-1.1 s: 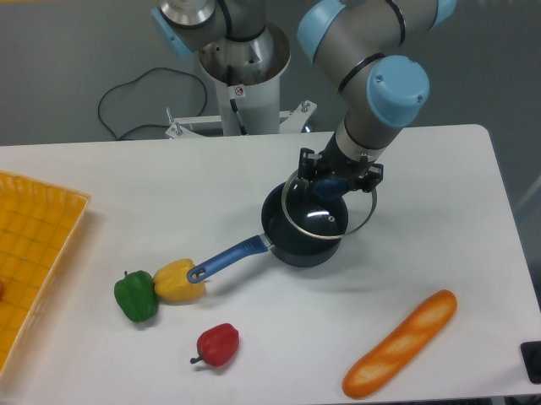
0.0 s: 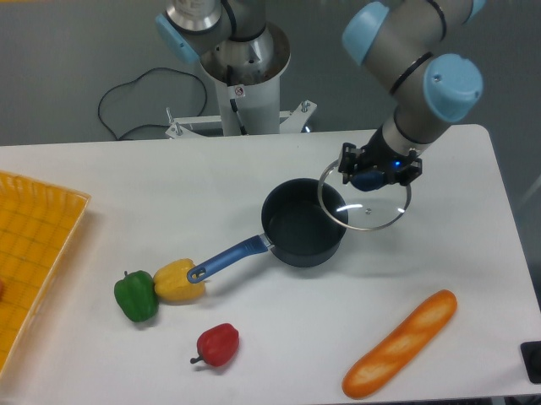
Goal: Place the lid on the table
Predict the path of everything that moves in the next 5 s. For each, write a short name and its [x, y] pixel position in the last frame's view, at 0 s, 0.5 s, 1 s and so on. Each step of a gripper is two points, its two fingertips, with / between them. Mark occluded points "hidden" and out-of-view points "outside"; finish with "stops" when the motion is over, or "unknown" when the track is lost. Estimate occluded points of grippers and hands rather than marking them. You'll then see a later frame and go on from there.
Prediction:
glass lid with blue knob: [364, 194] [388, 184] [403, 181] [407, 185] [407, 194] [407, 198] [407, 201] [406, 202] [405, 202] stops
gripper: [371, 187]/[346, 182] [398, 177]/[374, 173] [412, 174]/[390, 170] [417, 180]/[395, 176] [416, 190]/[395, 186] [416, 193]/[395, 189] [416, 196]/[395, 191] [415, 197]/[393, 193] stops

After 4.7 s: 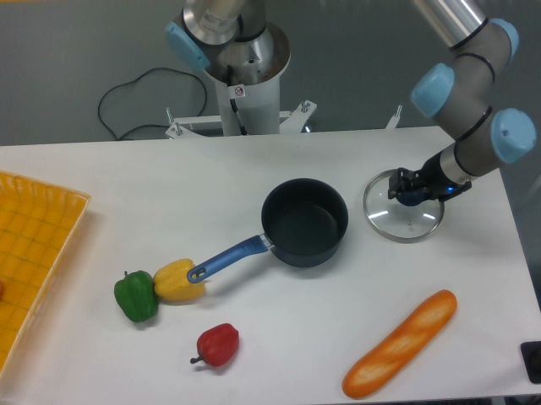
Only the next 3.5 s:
gripper: [412, 200]/[391, 196] [411, 200]/[390, 196] [412, 200]/[387, 196] [415, 201]/[386, 195] [418, 200]/[386, 194] [421, 200]/[387, 193] [435, 195]/[397, 189] [464, 191]/[419, 186]

